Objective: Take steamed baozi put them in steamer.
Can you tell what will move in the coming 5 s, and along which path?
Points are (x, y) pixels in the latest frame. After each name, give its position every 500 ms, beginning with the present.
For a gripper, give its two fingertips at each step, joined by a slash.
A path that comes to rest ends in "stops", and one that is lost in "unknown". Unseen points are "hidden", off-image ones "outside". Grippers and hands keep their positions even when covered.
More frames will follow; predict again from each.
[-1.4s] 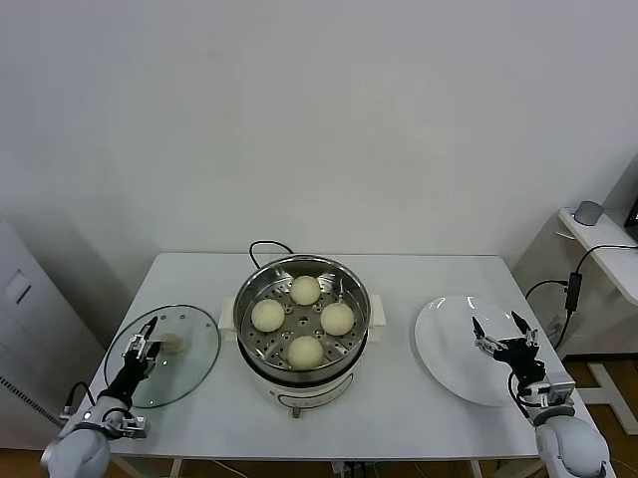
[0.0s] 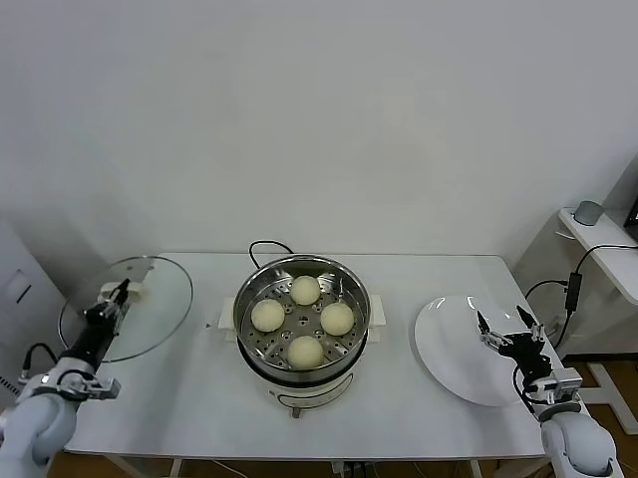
glass lid with cream handle: (126, 309) (161, 303) (195, 297) (230, 292) (260, 295) (285, 300) (300, 308) stops
robot's left gripper: (128, 284)/(128, 286) (144, 253)/(145, 255) (192, 251)/(193, 253) (231, 257)/(231, 259) (262, 261)/(263, 263) (286, 267)/(287, 269) (301, 275)/(301, 277) (305, 279)/(305, 281) (304, 281)/(304, 283) (295, 280)/(298, 292) (280, 257)/(307, 292)

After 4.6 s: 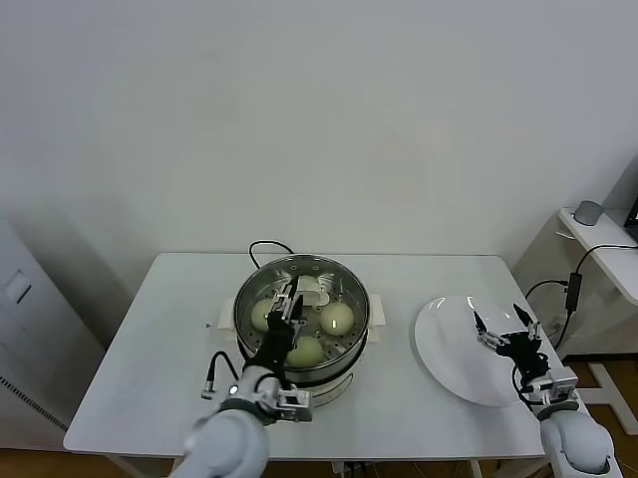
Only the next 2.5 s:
robot's left gripper: (294, 280)/(299, 297) (262, 245)/(296, 279) (174, 261)/(215, 273) (150, 288)/(189, 292) (148, 303)/(186, 303) (148, 308)/(185, 307)

